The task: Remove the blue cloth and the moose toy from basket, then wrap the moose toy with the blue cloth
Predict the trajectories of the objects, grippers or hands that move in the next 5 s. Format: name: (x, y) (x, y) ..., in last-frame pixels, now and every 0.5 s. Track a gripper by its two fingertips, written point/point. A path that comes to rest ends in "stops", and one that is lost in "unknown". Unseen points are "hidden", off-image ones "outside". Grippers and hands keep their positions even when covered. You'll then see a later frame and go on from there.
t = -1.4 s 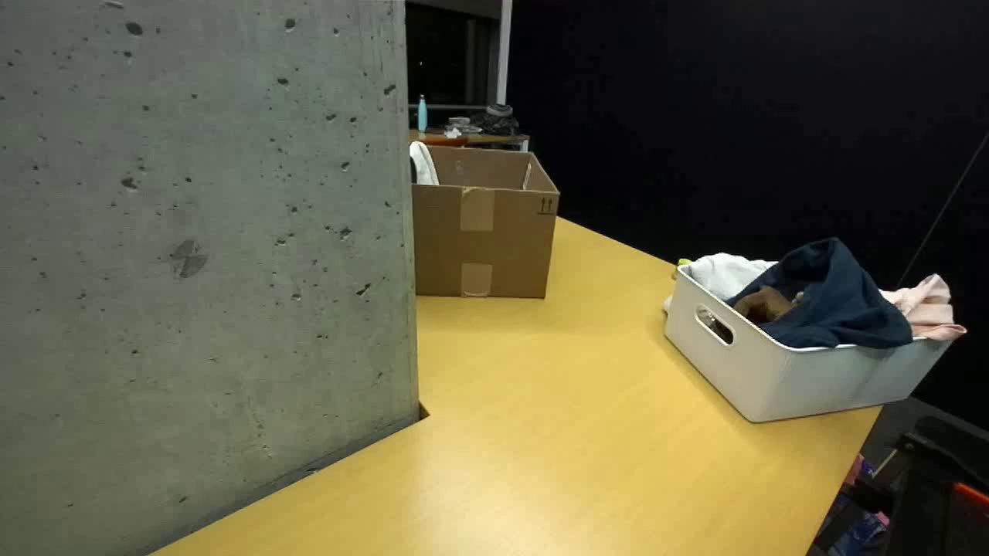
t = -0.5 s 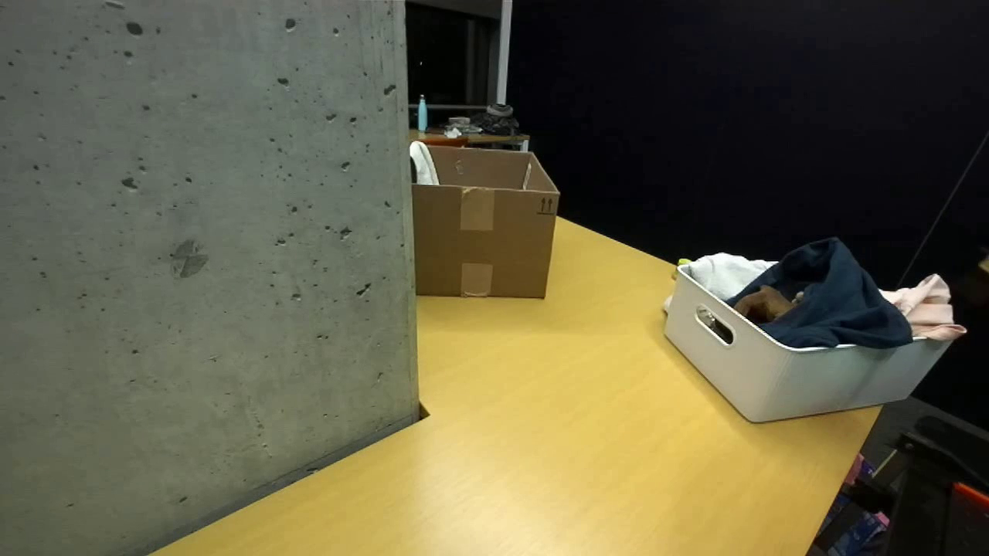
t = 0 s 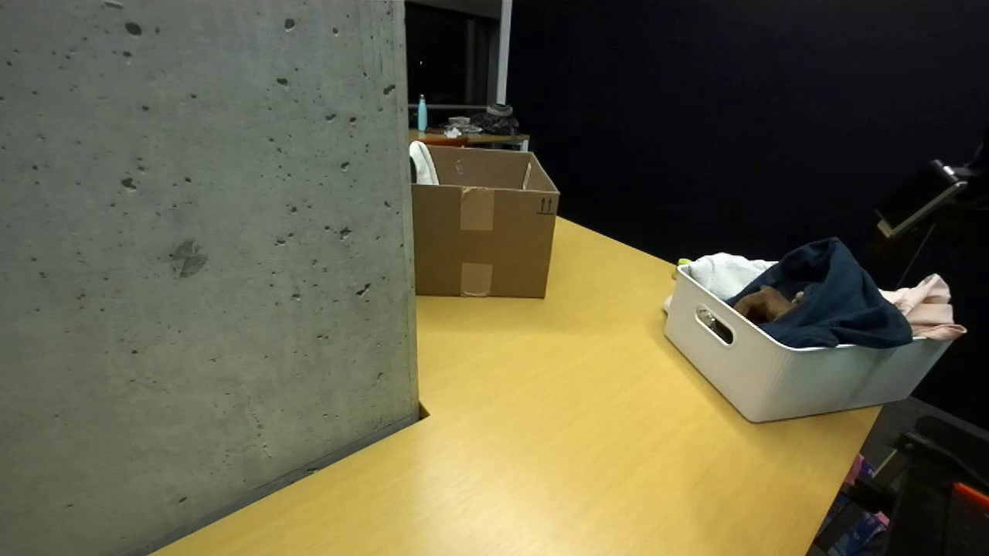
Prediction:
dark blue cloth: (822, 298) (822, 298) (822, 298) (822, 299) (819, 302) (813, 306) (795, 287) (759, 243) (625, 282) (530, 437) (522, 482)
gripper: (954, 236)/(878, 245) (941, 249)/(872, 245) (975, 263)/(904, 254) (930, 244)/(865, 238) (843, 284)/(791, 277) (809, 293)/(787, 290) (792, 251)/(788, 250) (755, 163)/(750, 163) (670, 106)/(664, 105) (671, 79)/(632, 71) (800, 169)/(740, 168)

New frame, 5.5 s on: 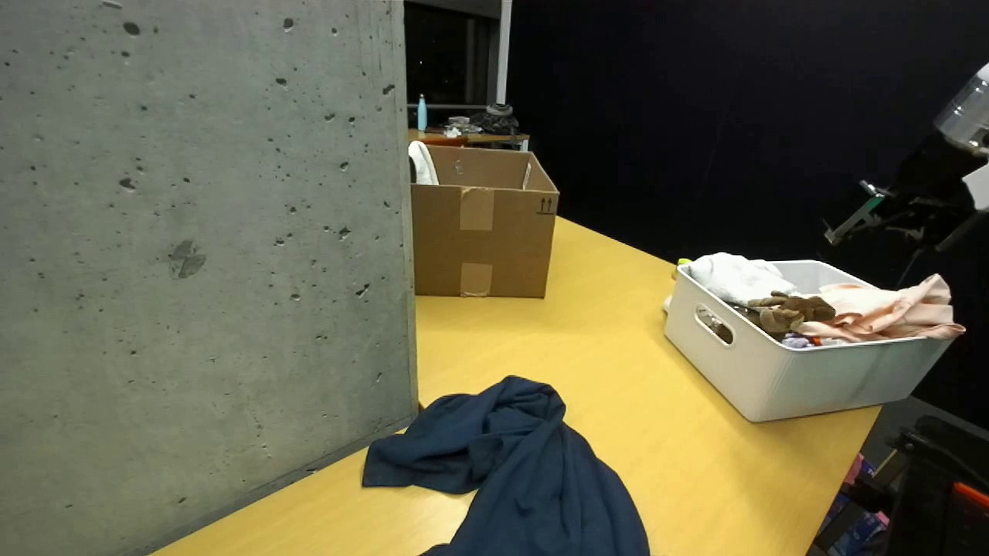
brown moose toy: (787, 317) (787, 317) (787, 317) (789, 321) (794, 321) (808, 310) (809, 236) (777, 219) (707, 269) (637, 319) (587, 396)
gripper: (886, 262)/(826, 256) (861, 283)/(805, 275) (831, 296)/(778, 288) (824, 323)/(776, 316) (815, 328)/(796, 326) (842, 294)/(838, 294) (869, 212)/(865, 211) (847, 127)/(843, 126) (780, 102)/(776, 101) (680, 216)/(676, 217) (610, 319)/(606, 322)

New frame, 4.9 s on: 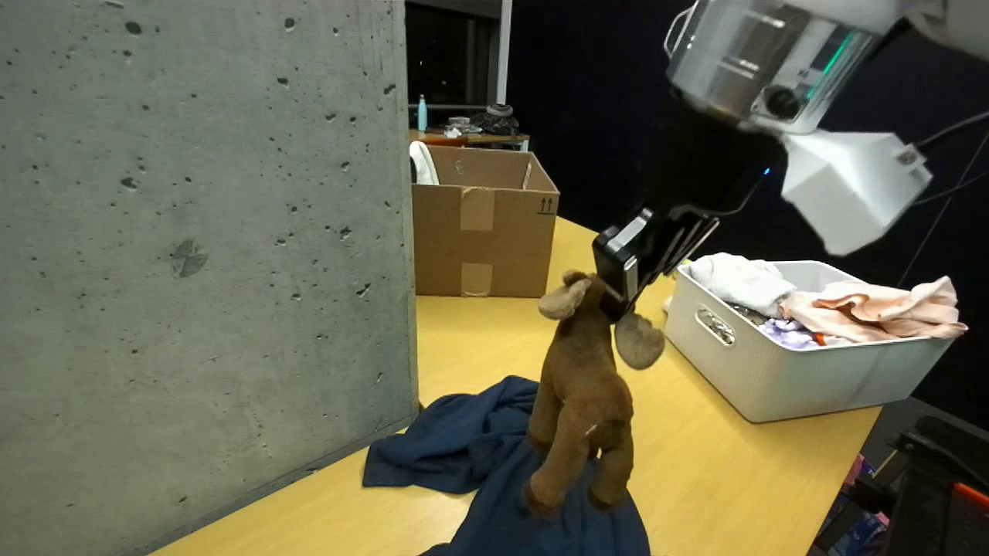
brown moose toy: (587, 389) (582, 437) (562, 475) (501, 485) (481, 488) (481, 488) (481, 488) (481, 488) (481, 488) (481, 485) (491, 466)
gripper: (615, 306)/(611, 308) (603, 378)/(599, 381) (595, 386)/(587, 393) (601, 347)/(564, 374) (633, 324)/(583, 356) (653, 342)/(604, 372) (621, 344)/(573, 366) (579, 362)/(531, 382) (540, 381)/(511, 395) (519, 398)/(516, 399) (550, 374)/(548, 375)

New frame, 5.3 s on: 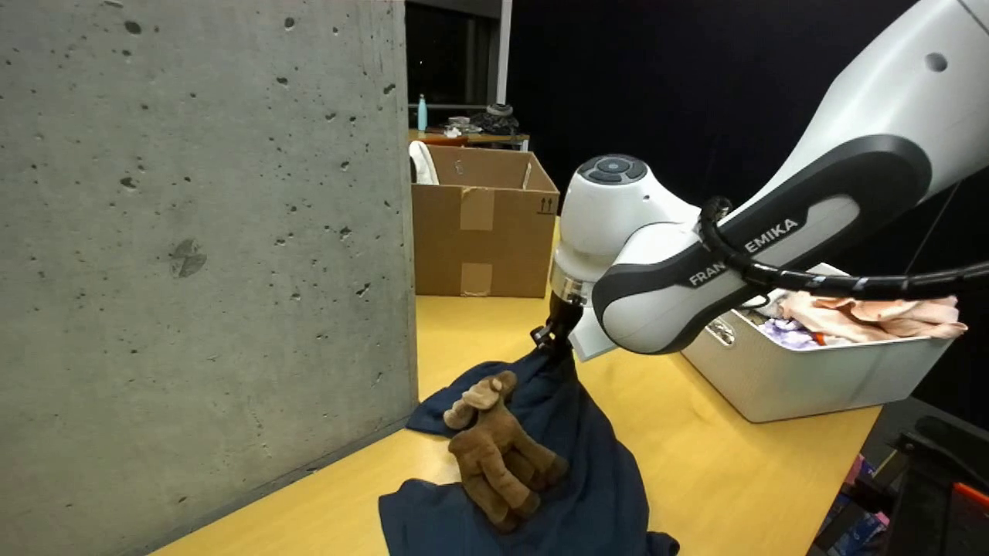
dark blue cloth: (533, 468) (540, 453) (539, 472) (536, 493) (533, 497) (530, 492) stops
brown moose toy: (499, 449) (504, 433) (490, 453) (475, 476) (473, 481) stops
gripper: (563, 355)/(562, 356) (562, 315)/(560, 316) (524, 333)/(522, 334) (468, 401)/(465, 403) (450, 423)/(437, 437) (468, 383)/(423, 428) (546, 405)/(497, 478) (575, 492)/outside outside outside outside

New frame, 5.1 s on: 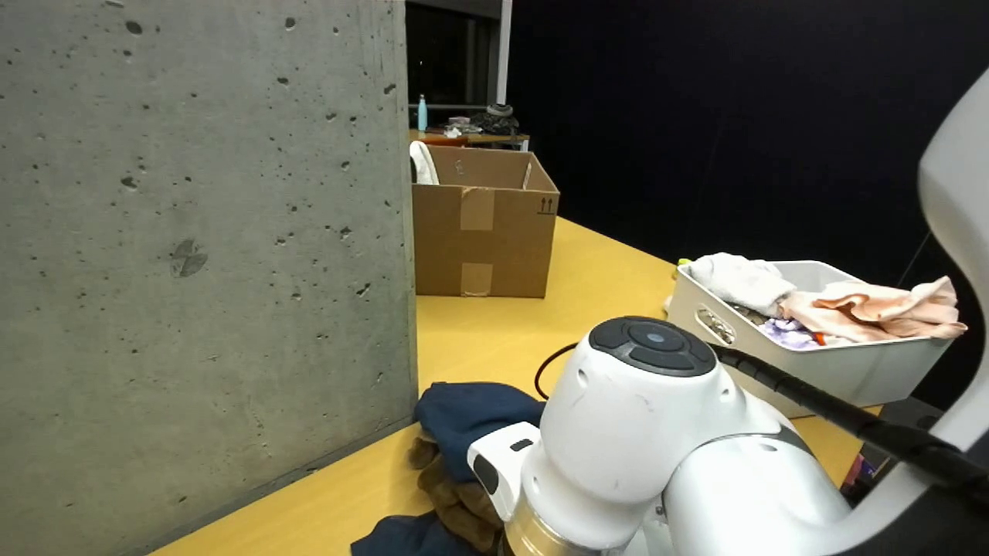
dark blue cloth: (524, 491) (524, 491) (526, 482) (530, 470) (530, 461) (511, 464) (486, 464) (504, 455) (518, 450) (517, 457) (515, 459)
brown moose toy: (467, 488) (467, 488) (466, 480) (467, 465) (467, 451) (457, 444) (448, 429) (454, 421) stops
gripper: outside outside (510, 498)/(509, 501) (519, 423)/(518, 425) (525, 415)/(525, 417) (491, 422)/(490, 425) (453, 397)/(452, 400) (489, 367)/(488, 370) (523, 383)/(522, 386) (537, 412)/(534, 416) (553, 384)/(530, 415)

